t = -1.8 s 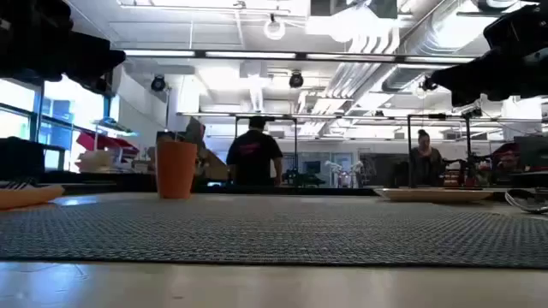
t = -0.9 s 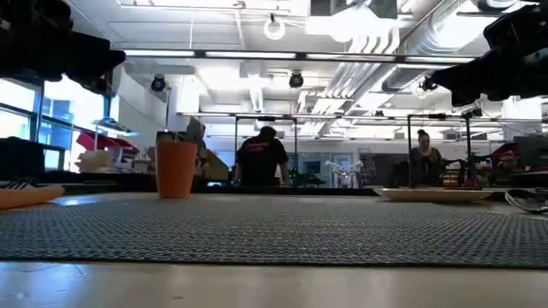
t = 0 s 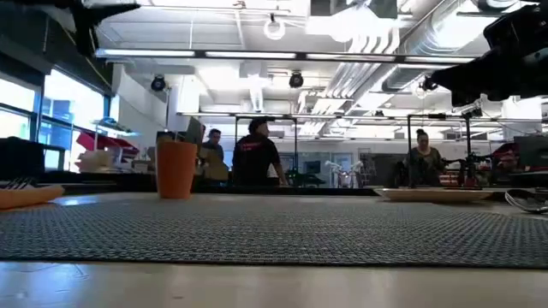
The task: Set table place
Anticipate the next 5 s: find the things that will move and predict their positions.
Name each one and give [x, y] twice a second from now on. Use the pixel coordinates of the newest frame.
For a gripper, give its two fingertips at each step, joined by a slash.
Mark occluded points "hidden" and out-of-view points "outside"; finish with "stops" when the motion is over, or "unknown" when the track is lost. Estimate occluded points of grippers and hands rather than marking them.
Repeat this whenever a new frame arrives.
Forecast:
metal fork: [14, 186] [13, 185] [12, 185] [24, 167] [81, 80] [161, 67] [242, 54] [306, 44] [307, 50] [307, 54] [308, 55]
left gripper: [127, 0]/[140, 6] [85, 65]/[99, 69] [44, 131]/[57, 132] [25, 167]/[38, 168] [96, 86]/[110, 91] [174, 68]/[181, 74] [251, 50]/[253, 56] [314, 36]/[311, 43] stops
right gripper: [431, 75]/[432, 80] [431, 75]/[432, 80] [431, 75]/[432, 80] [431, 75]/[432, 80] [431, 75]/[432, 80] [419, 51]/[419, 63] [408, 28]/[406, 46] [378, 9]/[375, 38] [313, 23]/[316, 49] [312, 17]/[316, 48] [311, 12]/[315, 45]

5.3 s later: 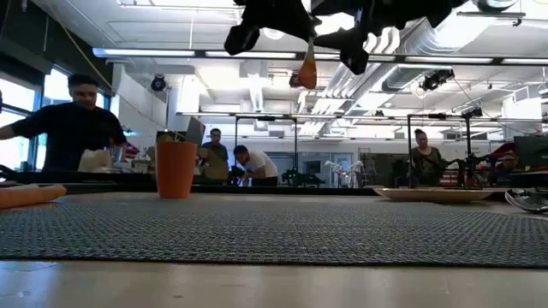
metal fork: [311, 53] [326, 94] [471, 138] [533, 113] hidden hidden [543, 206] [533, 209] [526, 210] stops
left gripper: [316, 34]/[312, 40] [318, 36]/[313, 43] [289, 54]/[281, 68] [283, 63]/[274, 78] [282, 63]/[275, 79] [280, 59]/[274, 76] [278, 60]/[272, 77] [279, 60]/[272, 77] [233, 70]/[224, 84] [98, 124]/[97, 129] [10, 177]/[28, 177]
right gripper: [311, 12]/[313, 42] [315, 37]/[313, 43] [431, 95]/[436, 97] [539, 138]/[544, 140] [546, 176]/[546, 178] [543, 194]/[546, 194] [528, 201]/[546, 201] [505, 190]/[543, 196] [476, 182]/[498, 191] [427, 145]/[443, 154] [426, 147]/[440, 156]

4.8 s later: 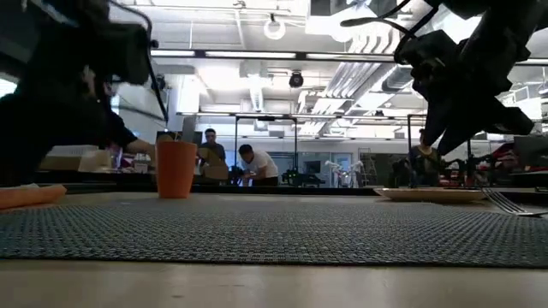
orange cloth napkin: [27, 197] [45, 197] [56, 198] [87, 186] [165, 157] [243, 127] [261, 126] [247, 141] [261, 141] [271, 140] [276, 138]
left gripper: [0, 181]/[17, 181] [26, 171]/[45, 170] [46, 172]/[64, 172] [53, 183]/[67, 185] outside outside outside outside outside outside outside
right gripper: [426, 147]/[440, 156] [426, 148]/[440, 156] [426, 148]/[439, 157] [426, 144]/[439, 153] [427, 133]/[439, 143] [428, 122]/[439, 134] [377, 133]/[388, 144] [308, 155]/[320, 163] [309, 160]/[319, 165] [318, 149]/[327, 153] [339, 116]/[347, 118]

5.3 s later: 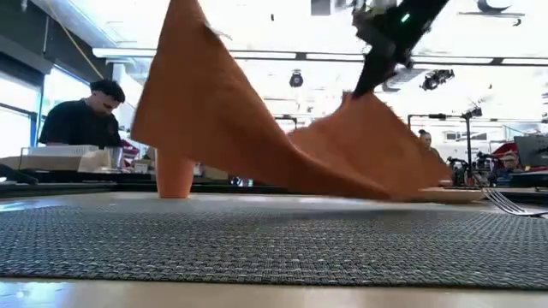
orange cloth napkin: [278, 137] [288, 171] [295, 198] [298, 198] [313, 197] [332, 177] [343, 158] [344, 159] [328, 151] [293, 129] [265, 113]
left gripper: outside outside [28, 126]/[52, 142] [36, 130]/[53, 144] [80, 123]/[95, 132] [198, 91]/[201, 102] [312, 71]/[301, 84] [351, 87]/[341, 99] [295, 79]/[297, 85] [158, 46]/[164, 50] outside
right gripper: [352, 97]/[359, 98] [415, 126]/[430, 118] [473, 163]/[496, 151] [503, 206]/[531, 206] [484, 159]/[495, 159] [418, 89]/[428, 90] [382, 41]/[391, 43] [383, 40]/[391, 43] [383, 40]/[391, 43] outside outside

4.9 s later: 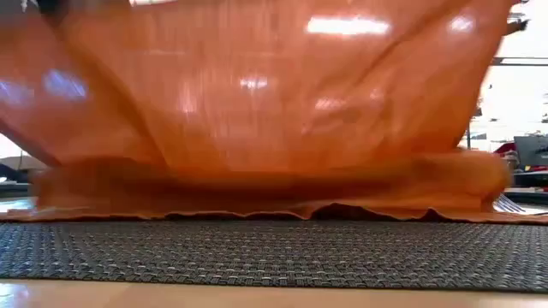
orange cloth napkin: [265, 111] [263, 159] [287, 188] [321, 188] [321, 187] [315, 181] [296, 169] [276, 156] [258, 145] [241, 142] [239, 148]
left gripper: [48, 19]/[58, 22] [199, 24]/[205, 28] outside outside [368, 9]/[359, 20] [331, 43]/[315, 79] outside outside outside outside outside
right gripper: outside [432, 84]/[442, 84] outside outside outside outside outside outside outside [277, 8]/[285, 14] [283, 2]/[292, 5]

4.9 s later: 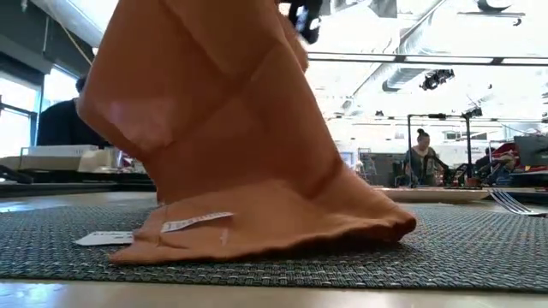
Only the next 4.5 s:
orange cloth napkin: [231, 145] [270, 156] [308, 167] [324, 171] [324, 171] [314, 151] [293, 121] [281, 170] [251, 192] [244, 199]
left gripper: outside outside [189, 189]/[200, 188] [195, 167]/[203, 166] [201, 158]/[209, 157] [193, 191]/[204, 189] outside [206, 123]/[211, 123] [214, 112]/[220, 112] outside
right gripper: [270, 0]/[278, 3] [339, 10]/[346, 13] [407, 20]/[414, 23] [435, 20]/[442, 23] [434, 14]/[440, 18] [432, 13]/[438, 16] outside [413, 138]/[420, 139] [389, 121]/[400, 126] [408, 138]/[417, 138]

